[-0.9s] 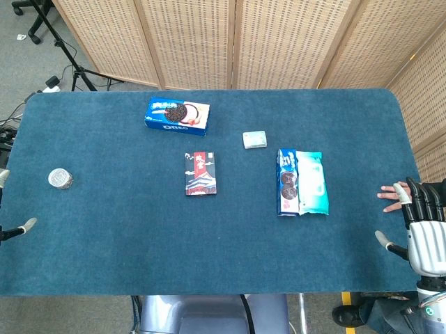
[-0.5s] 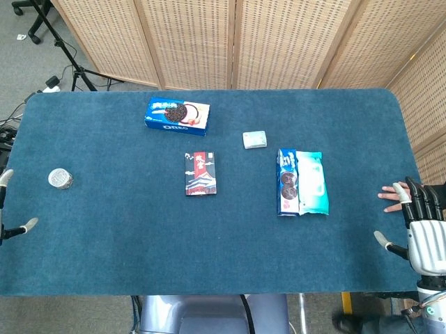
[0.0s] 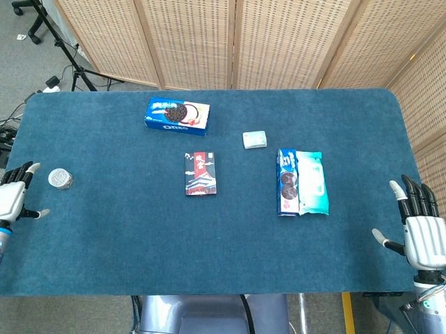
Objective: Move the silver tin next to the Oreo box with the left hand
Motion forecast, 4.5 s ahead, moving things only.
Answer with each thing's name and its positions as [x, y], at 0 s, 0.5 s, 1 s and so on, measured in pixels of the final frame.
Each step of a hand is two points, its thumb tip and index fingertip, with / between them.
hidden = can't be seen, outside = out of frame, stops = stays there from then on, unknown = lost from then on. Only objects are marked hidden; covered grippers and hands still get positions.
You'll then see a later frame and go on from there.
round silver tin: [61, 179] [61, 179] [61, 180] [85, 160] [161, 130] [197, 143] [194, 143] [197, 136] stops
left robot hand: [49, 211]/[39, 164] [52, 197]/[43, 154] [65, 191]/[64, 169] [88, 172]/[89, 148] [161, 143]/[167, 117] [193, 155]/[204, 129] [192, 155]/[202, 129] [191, 148]/[201, 117] [188, 133]/[196, 87] [148, 124]/[147, 73]
right robot hand: [374, 230]/[392, 182] [371, 230]/[387, 182] [371, 228]/[387, 180] [374, 226]/[393, 177] [383, 218]/[404, 170] [392, 215]/[416, 168] [394, 214]/[420, 167] [397, 214]/[424, 167] [395, 215]/[422, 168] [390, 217]/[415, 169]

